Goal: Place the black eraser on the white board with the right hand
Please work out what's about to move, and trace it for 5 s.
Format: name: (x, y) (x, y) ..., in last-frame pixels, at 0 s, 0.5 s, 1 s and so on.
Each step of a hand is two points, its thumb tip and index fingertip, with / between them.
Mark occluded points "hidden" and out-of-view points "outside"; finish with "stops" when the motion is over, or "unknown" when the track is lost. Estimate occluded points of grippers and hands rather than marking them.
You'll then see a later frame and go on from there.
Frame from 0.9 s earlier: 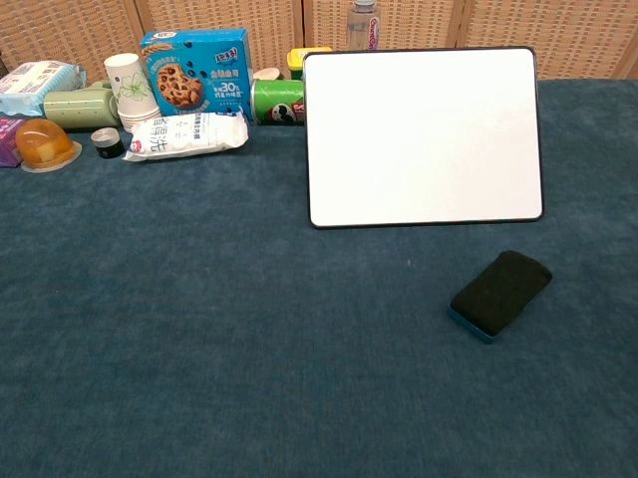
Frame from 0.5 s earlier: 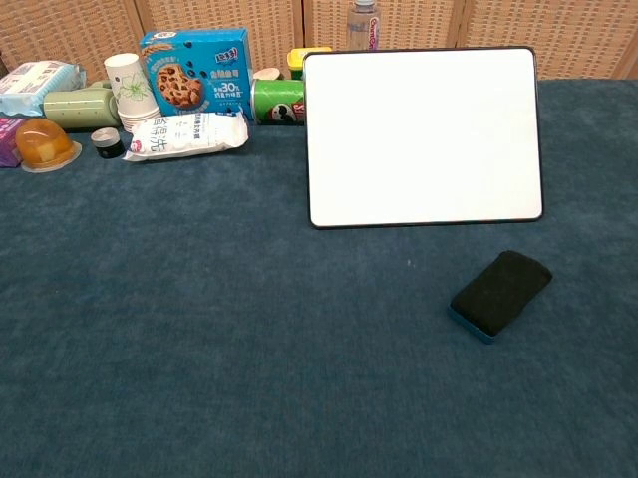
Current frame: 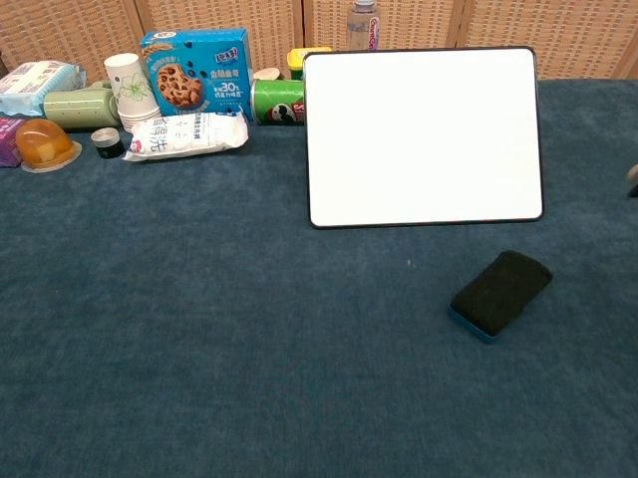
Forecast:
black eraser with blue base: (500, 296) (500, 296) (500, 296) (498, 285) (500, 172) (448, 105) (431, 100) (422, 117) stops
right robot hand: outside (568, 345)/(483, 267) (530, 334)/(466, 277) (504, 317)/(493, 279) (497, 203)/(501, 160) (437, 134)/(440, 95) (417, 126)/(419, 92) (413, 141)/(391, 70) (411, 141)/(379, 25) outside outside

